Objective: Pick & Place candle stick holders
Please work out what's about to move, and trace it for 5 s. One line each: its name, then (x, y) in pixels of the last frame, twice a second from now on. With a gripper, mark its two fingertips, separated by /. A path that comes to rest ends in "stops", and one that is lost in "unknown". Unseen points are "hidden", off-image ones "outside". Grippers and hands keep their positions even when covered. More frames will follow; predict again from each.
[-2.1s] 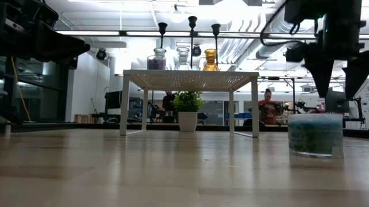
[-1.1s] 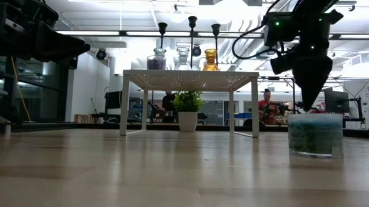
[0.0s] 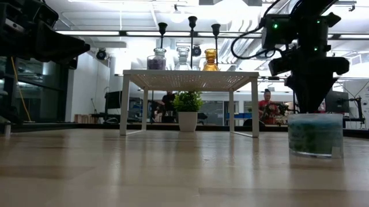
yellow candle in glass jar: hidden hidden hidden hidden hidden hidden hidden (313, 106) (305, 72) (282, 29) (227, 31)
robot's right gripper: (311, 114)/(303, 114) (298, 113)/(312, 115) (300, 115)/(319, 114) (306, 120)/(324, 119) (313, 123)/(324, 123) (316, 123)/(319, 123) (317, 122)/(317, 122) (326, 105)/(326, 105) (317, 70)/(318, 70) (292, 31)/(292, 31) (225, 25)/(225, 25)

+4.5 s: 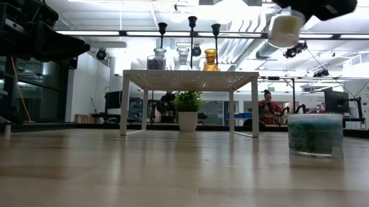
yellow candle in glass jar: (286, 29) (231, 31) (186, 35) (186, 51) (192, 58) (191, 63) (193, 64) stops
robot's right gripper: (295, 32)/(295, 32) (228, 25)/(228, 25) (200, 35)/(200, 35) (197, 51)/(197, 51) (204, 56)/(204, 56) (202, 62)/(202, 62) (207, 63)/(207, 63) (204, 63)/(204, 63) (204, 64)/(204, 64) (202, 63)/(206, 64) (202, 59)/(205, 59)

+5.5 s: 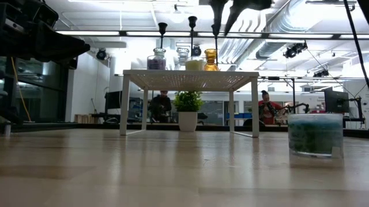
green candle in glass jar: (315, 136) (315, 136) (315, 136) (315, 136) (315, 136) (315, 136) (316, 136) (317, 136) (318, 132) (316, 113) (320, 84)
robot's right gripper: (219, 35)/(225, 37) (257, 32)/(276, 34) (290, 54)/(313, 56) (305, 81)/(328, 85) (309, 97)/(333, 102) (324, 109)/(342, 114) (324, 116)/(340, 120) (329, 117)/(334, 119) (331, 118)/(331, 118) (330, 112)/(330, 112) (326, 76)/(326, 77)

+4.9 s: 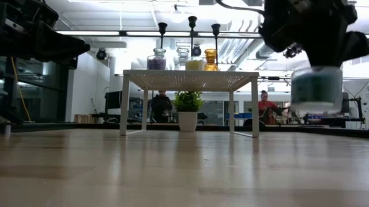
green candle in glass jar: (317, 90) (331, 60) (335, 42) (314, 40) (307, 31) (298, 27) (280, 30) (260, 40) (242, 53) (233, 57) (226, 60)
robot's right gripper: (324, 83)/(324, 83) (337, 57)/(337, 57) (339, 42)/(339, 42) (316, 37)/(316, 38) (309, 32)/(309, 32) (298, 28)/(298, 28) (282, 29)/(282, 29) (262, 38)/(262, 38) (244, 51)/(244, 51) (235, 57)/(235, 57) (229, 58)/(229, 58)

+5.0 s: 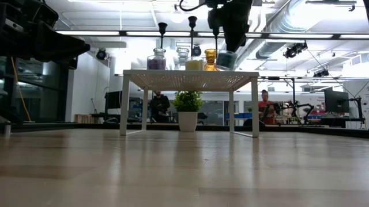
robot's right gripper: (229, 58)/(229, 58) (232, 61)/(232, 61) (233, 63)/(233, 63) (232, 64)/(232, 64) (231, 65)/(231, 65) (231, 65)/(231, 65) (229, 64)/(229, 64) (229, 62)/(230, 65) (232, 43)/(232, 47) (231, 23)/(230, 29) (265, 32)/(263, 40)

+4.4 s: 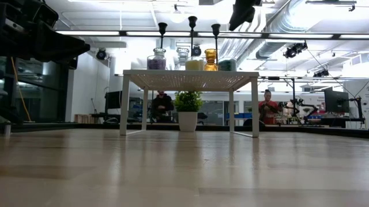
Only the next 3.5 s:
robot's right gripper: (231, 25)/(231, 30) (255, 29)/(254, 36) (287, 34)/(282, 43) (294, 32)/(286, 42) (304, 39)/(294, 50) (306, 45)/(297, 54) (295, 43)/(289, 51) (305, 42)/(295, 49)

